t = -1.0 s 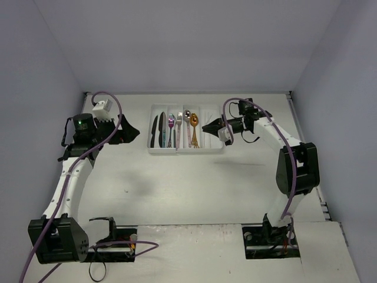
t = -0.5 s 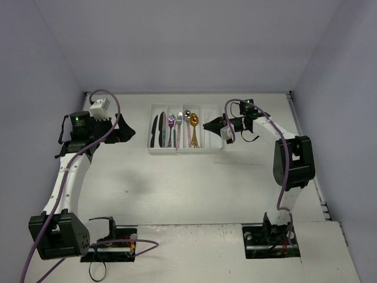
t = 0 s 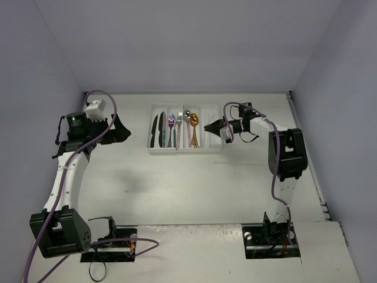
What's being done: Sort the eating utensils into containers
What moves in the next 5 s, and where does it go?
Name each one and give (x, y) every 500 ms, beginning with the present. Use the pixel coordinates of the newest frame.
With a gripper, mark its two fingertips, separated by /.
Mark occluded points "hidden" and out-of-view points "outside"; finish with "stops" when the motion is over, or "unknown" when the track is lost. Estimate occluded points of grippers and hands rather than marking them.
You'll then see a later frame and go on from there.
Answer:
white chopstick: (239, 164) (239, 164) (239, 164) (239, 164) (239, 164) (239, 164) (239, 164) (237, 169) (228, 161) (211, 137) (204, 133)
robot's left gripper: (112, 134)/(129, 132) (110, 132)/(128, 130) (112, 132)/(129, 130) (182, 128)/(189, 141) (213, 156)/(214, 166) (213, 160)/(215, 169) (218, 163)/(219, 171) (219, 169)/(219, 171) (211, 172)/(212, 173) (190, 146)/(192, 146) (198, 148)/(199, 147)
robot's right gripper: (205, 129)/(204, 128) (208, 131)/(206, 121) (222, 109)/(222, 102) (266, 114)/(278, 109) (300, 128)/(316, 132) (296, 127)/(311, 131) (295, 127)/(310, 132) (296, 127)/(310, 132) (297, 122)/(311, 127) stops

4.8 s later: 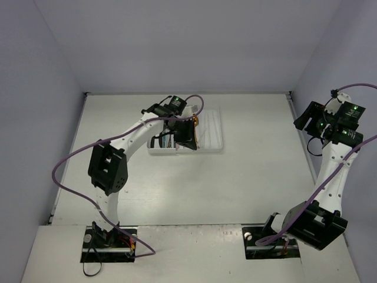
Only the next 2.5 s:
white chopstick: (203, 134) (206, 130) (208, 127) stops
robot's left gripper: (195, 149)/(196, 148) (203, 145)/(204, 145) (206, 141)/(208, 141) (201, 133)/(216, 126) (140, 95)/(158, 93) (99, 132)/(120, 131)
robot's right gripper: (296, 122)/(309, 127) (296, 122)/(310, 128) (296, 122)/(310, 128) (291, 121)/(305, 126) (251, 117)/(272, 116) (238, 120)/(257, 117)

